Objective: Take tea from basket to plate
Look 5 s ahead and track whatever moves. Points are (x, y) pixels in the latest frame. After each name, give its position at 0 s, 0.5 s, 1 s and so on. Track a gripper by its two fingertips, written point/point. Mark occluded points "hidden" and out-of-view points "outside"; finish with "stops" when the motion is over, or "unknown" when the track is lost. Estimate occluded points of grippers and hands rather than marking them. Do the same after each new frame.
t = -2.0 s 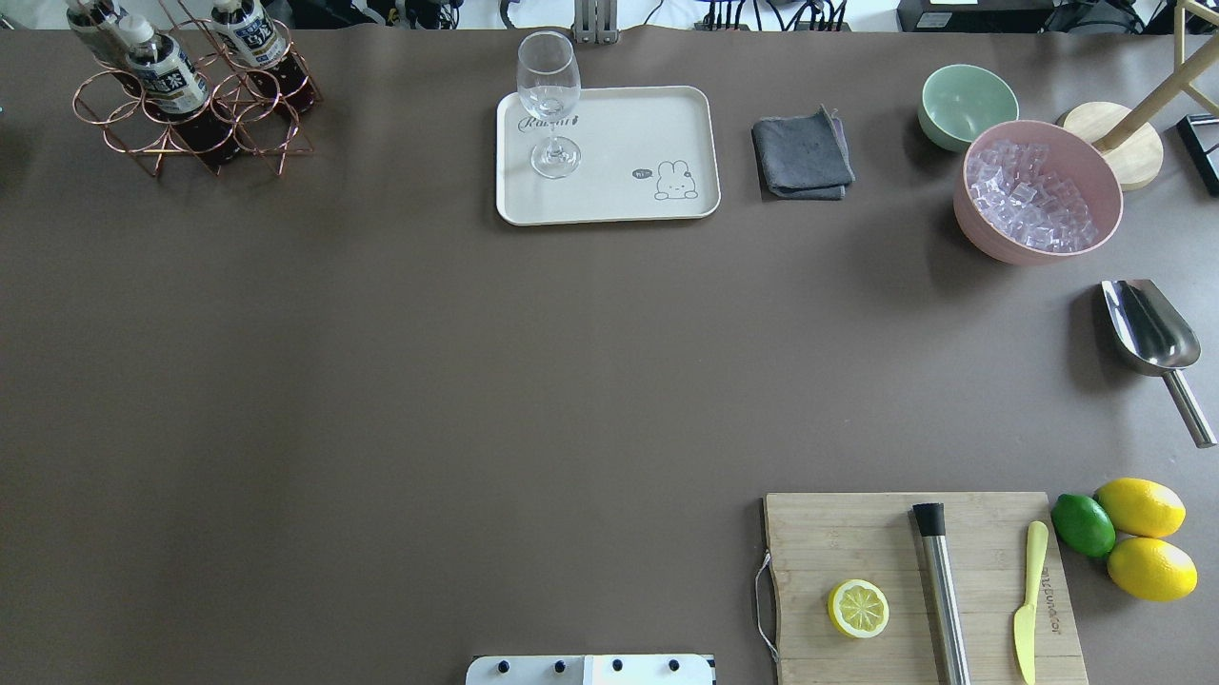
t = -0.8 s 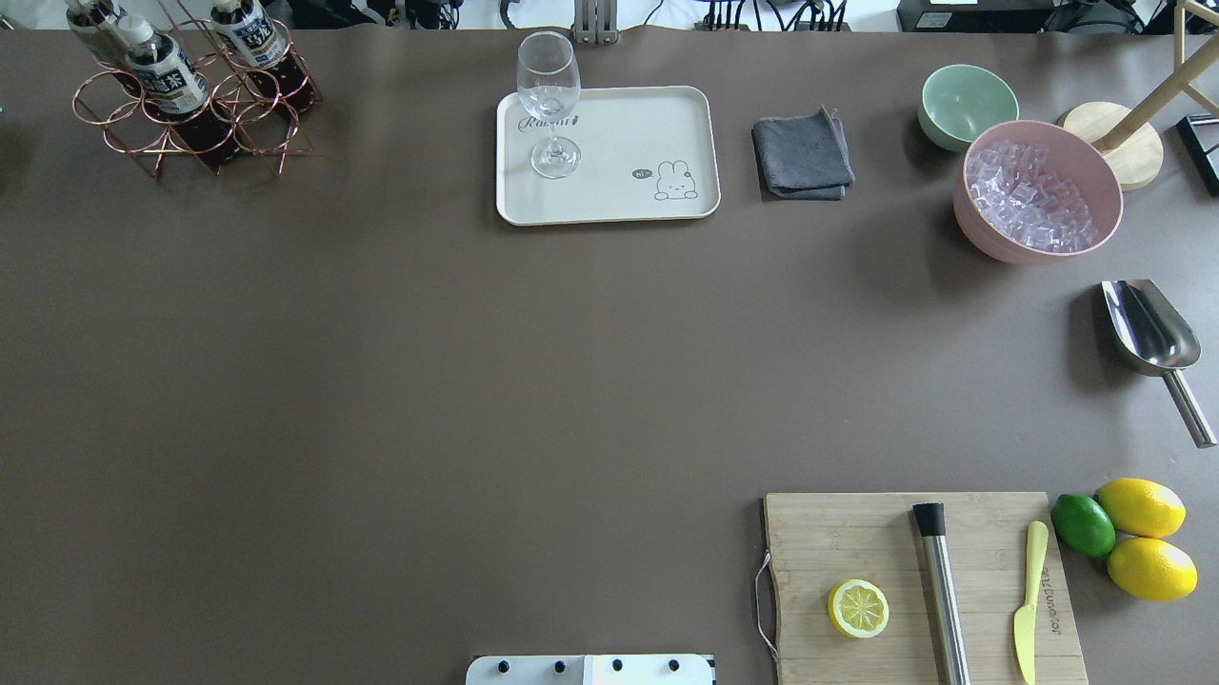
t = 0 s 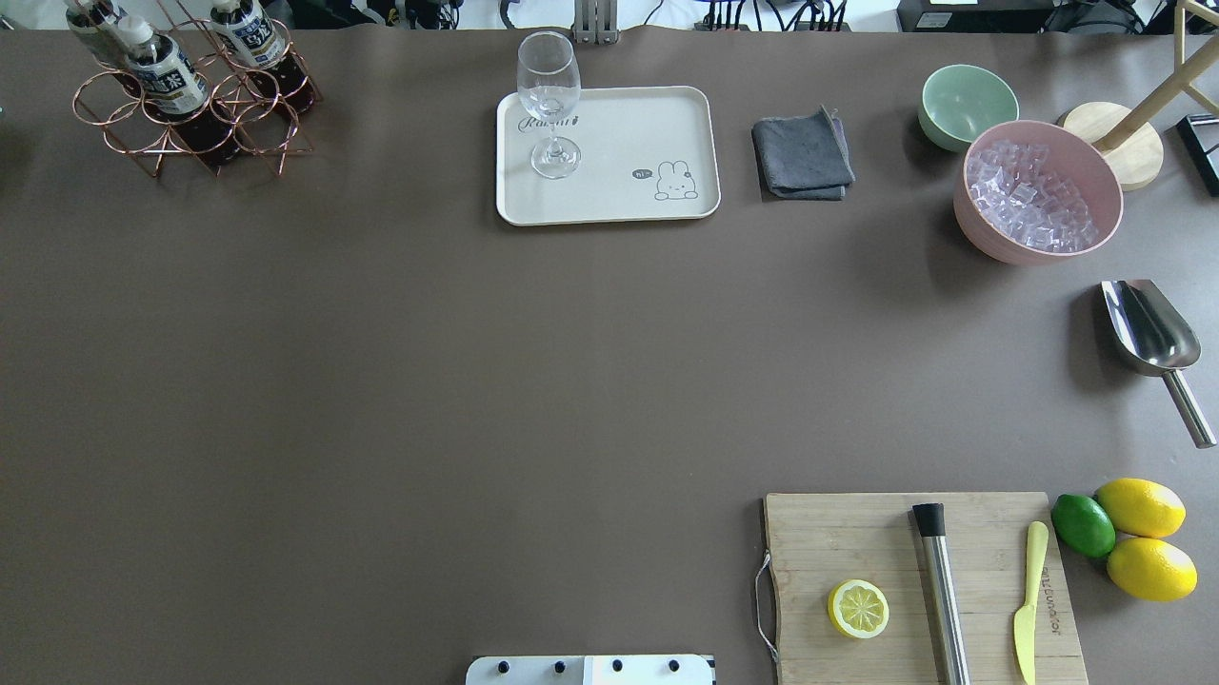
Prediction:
copper wire basket: (194, 95) (194, 95) (194, 95) (194, 95) (194, 95) (194, 95) (194, 95) (192, 88) (190, 80) (182, 80) (150, 112)
tea bottle with white cap: (181, 91) (181, 91) (181, 91) (181, 91) (181, 91) (181, 91) (181, 91) (178, 83) (176, 74) (165, 74) (123, 117)
tea bottle with white cap: (118, 49) (118, 49) (118, 49) (118, 49) (118, 49) (118, 49) (118, 49) (121, 42) (123, 33) (114, 31) (56, 56)

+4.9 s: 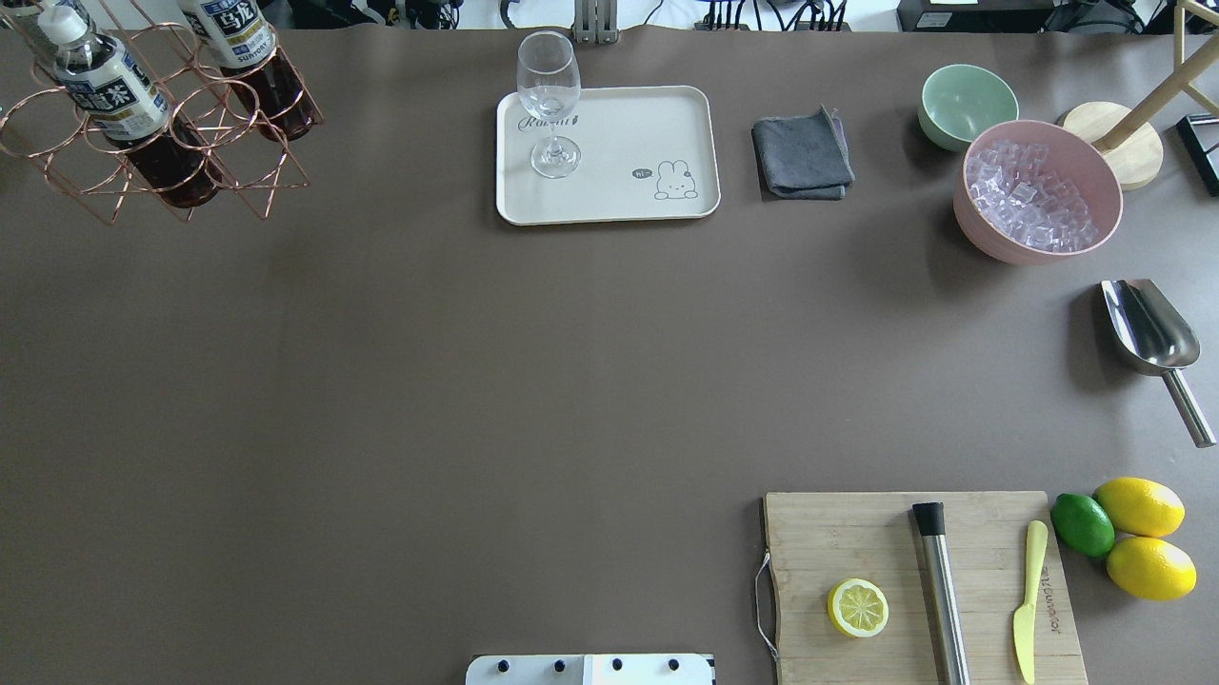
copper wire basket: (156, 107) (110, 149) (222, 194) (410, 249) (555, 308) (599, 330) (609, 341) (601, 361) (594, 381) (588, 375) (589, 354)
tea bottle with white cap: (250, 55) (184, 96) (309, 141) (496, 194) (635, 253) (675, 270) (681, 276) (676, 303) (670, 330) (667, 328) (661, 299)
tea bottle with white cap: (131, 108) (69, 171) (208, 220) (407, 276) (550, 334) (594, 354) (605, 363) (600, 387) (596, 412) (590, 406) (591, 381)
tea bottle with white cap: (63, 48) (13, 110) (121, 149) (320, 213) (466, 279) (509, 296) (517, 298) (511, 320) (505, 342) (501, 334) (499, 314)
robot's left gripper: outside outside (62, 27)/(65, 52) (334, 104)/(338, 128) (514, 173)/(518, 197) (571, 202)/(576, 226) (576, 235)/(581, 258) (594, 268)/(599, 290) (601, 275)/(606, 297) (593, 258)/(598, 280) (581, 250)/(587, 273)

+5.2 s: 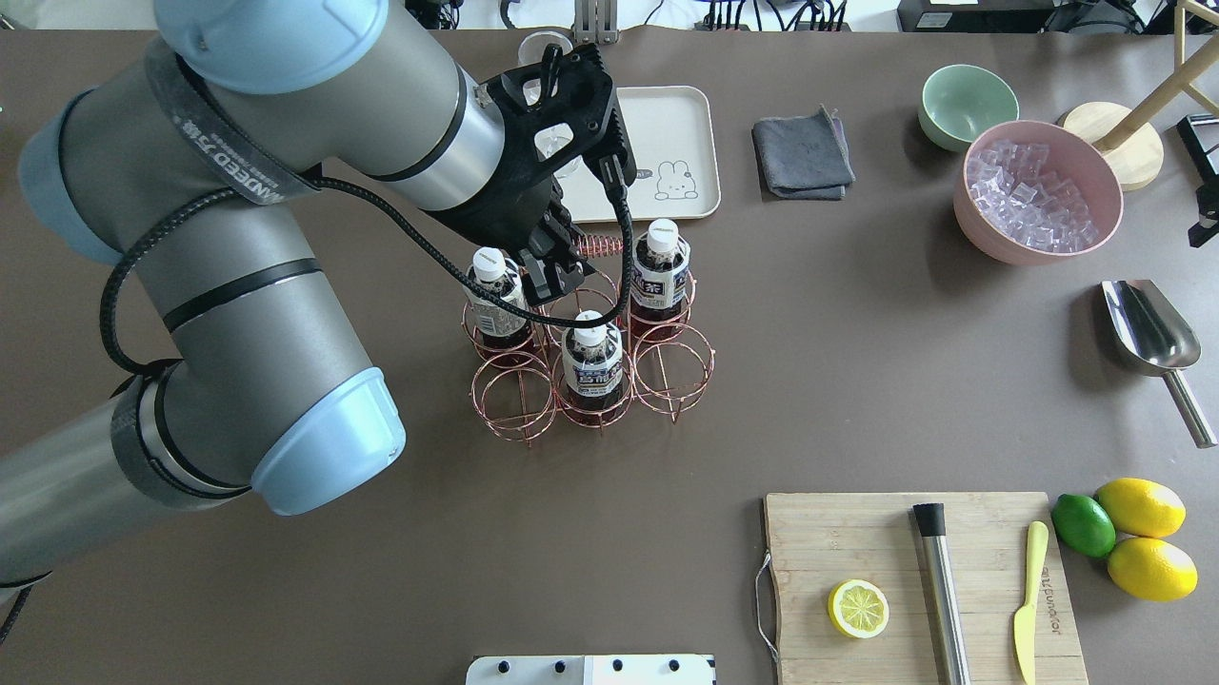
copper wire basket: (590, 344) (587, 348) (583, 352) (583, 352) (583, 352) (583, 352) (581, 351) (578, 350) (576, 350) (577, 350) (575, 325)
tea bottle with white cap: (657, 284) (657, 288) (657, 292) (656, 293) (655, 293) (654, 291) (653, 274) (647, 228) (642, 157) (665, 95) (688, 96)
tea bottle with white cap: (592, 369) (590, 373) (587, 376) (585, 377) (585, 377) (585, 377) (584, 375) (582, 372) (581, 371) (583, 376) (573, 353)
robot's left gripper: (580, 254)/(585, 276) (583, 264)/(588, 286) (584, 265)/(589, 288) (578, 268)/(583, 290) (576, 269)/(581, 291) (576, 269)/(581, 291) (575, 269)/(580, 291) (570, 272)/(575, 294) (570, 272)/(574, 294) (570, 268)/(575, 291) (537, 220)/(542, 243)
robot's right gripper: (1192, 243)/outside (1060, 263)/(1153, 286) (903, 275)/(992, 306) (715, 230)/(795, 271) (637, 216)/(708, 262) (620, 245)/(678, 280) (646, 238)/(672, 255) (631, 190)/(659, 210) (637, 88)/(667, 112) (664, 31)/(693, 51) (685, 49)/(713, 61)

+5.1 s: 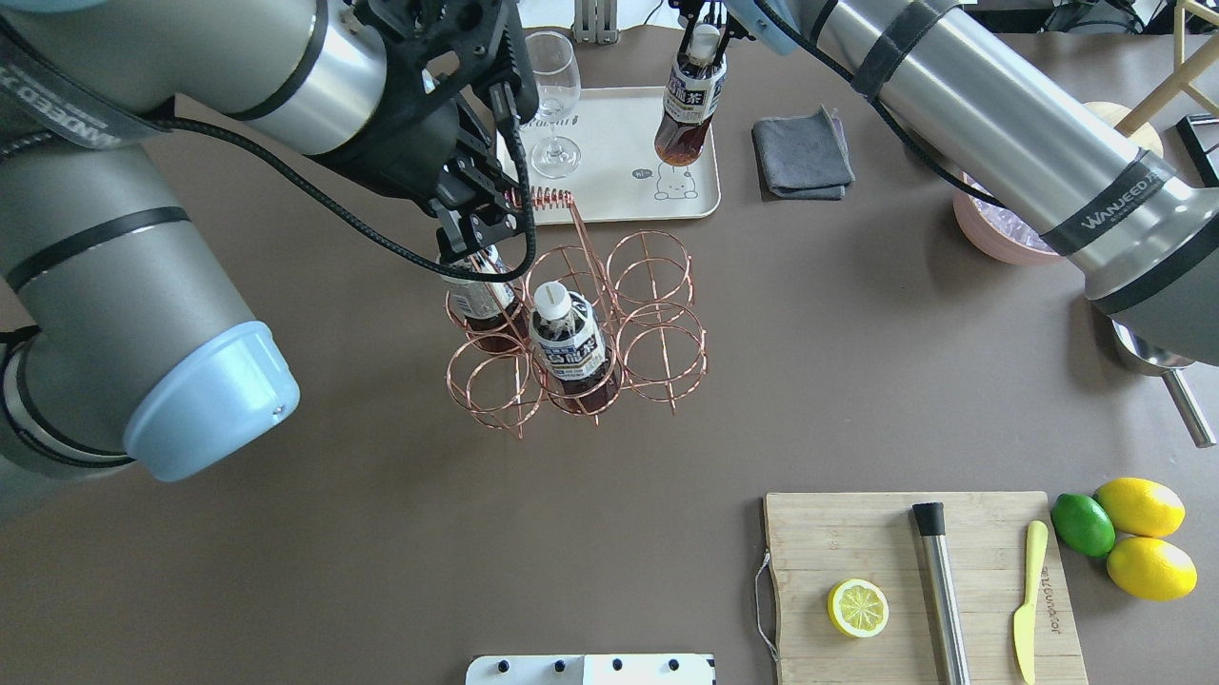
copper wire basket: (575, 322) (461, 264) (325, 208) (188, 152) (149, 107) (134, 66) (137, 70) (142, 79) (157, 94) (174, 98) (179, 99)
tea bottle with white cap: (571, 350) (455, 284) (315, 225) (173, 166) (133, 113) (119, 60) (119, 64) (123, 73) (138, 90) (154, 98) (160, 101)
tea bottle with white cap: (486, 295) (357, 231) (218, 167) (78, 104) (53, 56) (57, 12) (60, 17) (66, 26) (83, 42) (99, 52) (105, 55)
robot's left gripper: (526, 212)/(532, 236) (366, 126)/(371, 149) (156, 36)/(161, 59) outside outside outside outside outside outside outside outside
robot's right gripper: (685, 51)/(713, 63) (676, 74)/(702, 82) (665, 77)/(702, 88) (638, 67)/(714, 87) (730, 148)/(811, 161) (951, 279)/(1033, 271) (1198, 324)/outside outside outside outside outside

